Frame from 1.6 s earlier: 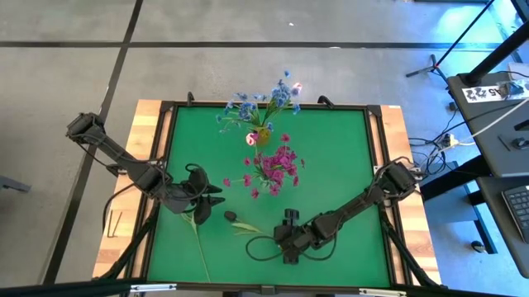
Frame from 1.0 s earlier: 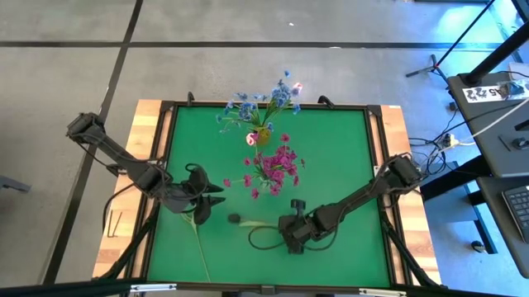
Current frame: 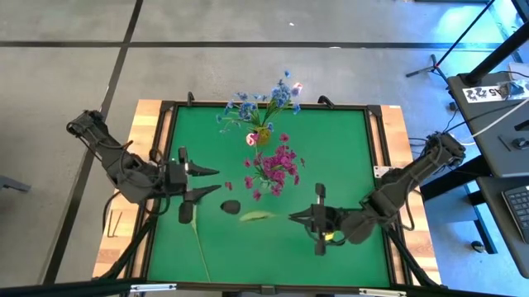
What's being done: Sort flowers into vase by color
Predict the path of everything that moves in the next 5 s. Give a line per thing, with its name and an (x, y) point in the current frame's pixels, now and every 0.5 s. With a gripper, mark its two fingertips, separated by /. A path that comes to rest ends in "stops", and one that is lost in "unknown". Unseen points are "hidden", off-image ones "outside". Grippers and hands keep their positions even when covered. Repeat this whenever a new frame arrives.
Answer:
black tulip with green stem: (255, 214) (250, 205) (245, 195) (240, 185) (238, 185) (229, 185) (193, 167) (177, 158) (187, 180) (196, 201) (220, 211)
robot's left gripper: (219, 173)/(220, 186) (243, 188)/(244, 201) (262, 181)/(263, 194) (263, 183)/(263, 191) (263, 188)/(263, 188) (253, 187)/(253, 187) (219, 173)/(219, 173) (199, 145)/(199, 145) (202, 151)/(202, 151) (217, 204)/(217, 204) (242, 218)/(242, 218)
robot's right gripper: (290, 216)/(290, 215) (276, 199)/(276, 199) (272, 195)/(272, 195) (269, 198)/(269, 197) (269, 195)/(269, 194) (275, 199)/(276, 185) (301, 194)/(303, 177) (305, 195)/(309, 178) (306, 193)/(310, 177) (305, 194)/(309, 178) (270, 214)/(269, 198)

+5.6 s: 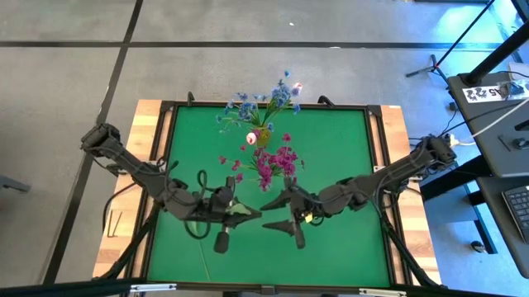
black tulip with green stem: (238, 210) (239, 211) (241, 212) (243, 212) (245, 212) (246, 212) (246, 212) (245, 213) (245, 214) (251, 217) (283, 215)
robot's left gripper: (260, 215)/(260, 215) (264, 217)/(264, 217) (262, 220)/(262, 220) (262, 221)/(262, 221) (266, 221)/(266, 221) (267, 220)/(267, 220) (266, 220)/(266, 220) (265, 222)/(265, 222) (266, 216)/(266, 221) (252, 208)/(251, 222) (240, 201)/(241, 215)
robot's right gripper: (263, 224)/(261, 209) (260, 221)/(259, 213) (260, 219)/(260, 216) (260, 223)/(260, 216) (260, 225)/(258, 215) (260, 222)/(260, 219) (260, 222)/(260, 219) (261, 222)/(260, 221) (260, 218)/(260, 218) (265, 205)/(265, 205) (276, 198)/(276, 198)

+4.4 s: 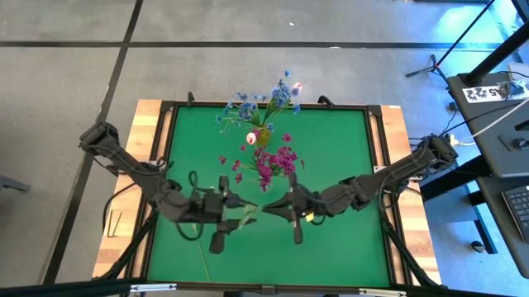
black tulip with green stem: (245, 218) (277, 216) (308, 214) (329, 209) (306, 194) (296, 177) (283, 173) (272, 175) (269, 181) (266, 185) (262, 188)
robot's left gripper: (256, 208)/(255, 221) (241, 202)/(242, 216) (242, 193)/(244, 206) (236, 181)/(237, 193) stops
robot's right gripper: (262, 208)/(262, 208) (272, 195)/(272, 195) (297, 199)/(297, 199) (309, 213)/(309, 213) (289, 197)/(289, 197) (283, 179)/(283, 179) (275, 174)/(275, 174) (268, 181)/(268, 181) (268, 182)/(268, 182) (267, 186)/(268, 179) (266, 192)/(266, 181)

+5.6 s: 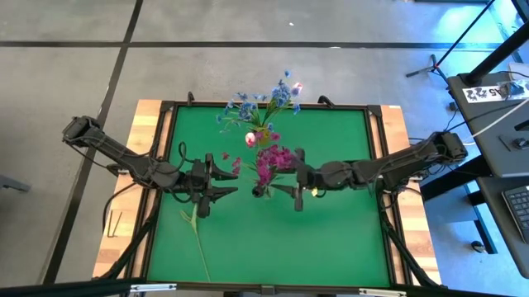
black tulip with green stem: (196, 229) (196, 229) (196, 229) (196, 229) (196, 229) (196, 229) (197, 229) (198, 228) (203, 216) (211, 193) (212, 175)
robot's left gripper: (238, 178)/(237, 189) (233, 179)/(234, 188) (214, 187)/(218, 193) (195, 217)/(201, 222) (189, 225)/(196, 229) (193, 232)/(200, 235) (193, 231)/(201, 233) (194, 228)/(198, 229) (201, 219)/(201, 219) (211, 203)/(211, 203) (217, 192)/(217, 193)
robot's right gripper: (270, 185)/(272, 172) (284, 192)/(283, 179) (301, 195)/(300, 181) (305, 192)/(307, 178) (305, 192)/(307, 179) (306, 193)/(307, 179) (306, 195)/(307, 181) (306, 196)/(307, 183) (308, 193)/(309, 179) (314, 194)/(313, 180) (314, 204)/(311, 189)

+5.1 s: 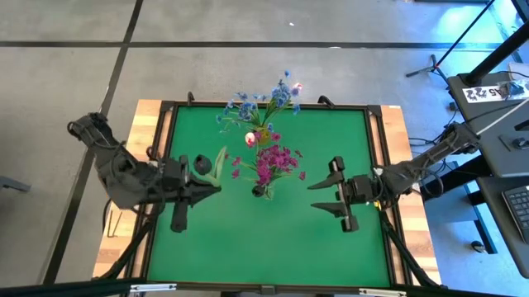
black tulip with green stem: (212, 172) (247, 169) (260, 167) (265, 172) (267, 174) (273, 171) (287, 177) (311, 179) (321, 177) (311, 173) (300, 171)
robot's left gripper: (219, 189)/(219, 189) (250, 183)/(250, 183) (263, 181)/(263, 181) (268, 188)/(268, 188) (268, 188)/(268, 188) (268, 183)/(268, 189) (249, 164)/(249, 173) (240, 153)/(241, 162) (237, 151)/(238, 157) (230, 149)/(231, 154) (231, 151)/(232, 156)
robot's right gripper: (312, 205)/(309, 189) (295, 191)/(292, 177) (271, 195)/(270, 181) (265, 191)/(265, 179) (265, 188)/(265, 184) (268, 182)/(268, 182) (285, 182)/(285, 182) (297, 188)/(297, 188) (303, 184)/(303, 184) (292, 178)/(292, 178) (284, 173)/(284, 172)

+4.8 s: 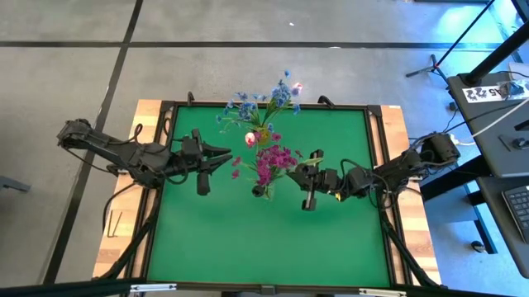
black tulip with green stem: (303, 168) (295, 174) (286, 179) (279, 185) stops
robot's left gripper: (231, 151)/(232, 156) (231, 152)/(232, 157) (231, 154)/(232, 159) (231, 155)/(232, 160) (231, 156)/(232, 161) (231, 156)/(232, 161) (230, 154)/(231, 159) (230, 152)/(231, 156) (229, 151)/(230, 156) (220, 140)/(221, 144) (219, 140)/(220, 144)
robot's right gripper: (286, 174)/(286, 173) (281, 174)/(281, 174) (276, 179)/(277, 173) (264, 190)/(266, 177) (273, 188)/(276, 171) (276, 192)/(278, 175) (283, 188)/(285, 171) (293, 192)/(295, 174) (310, 184)/(312, 167) (328, 165)/(329, 149) (343, 161)/(343, 152)

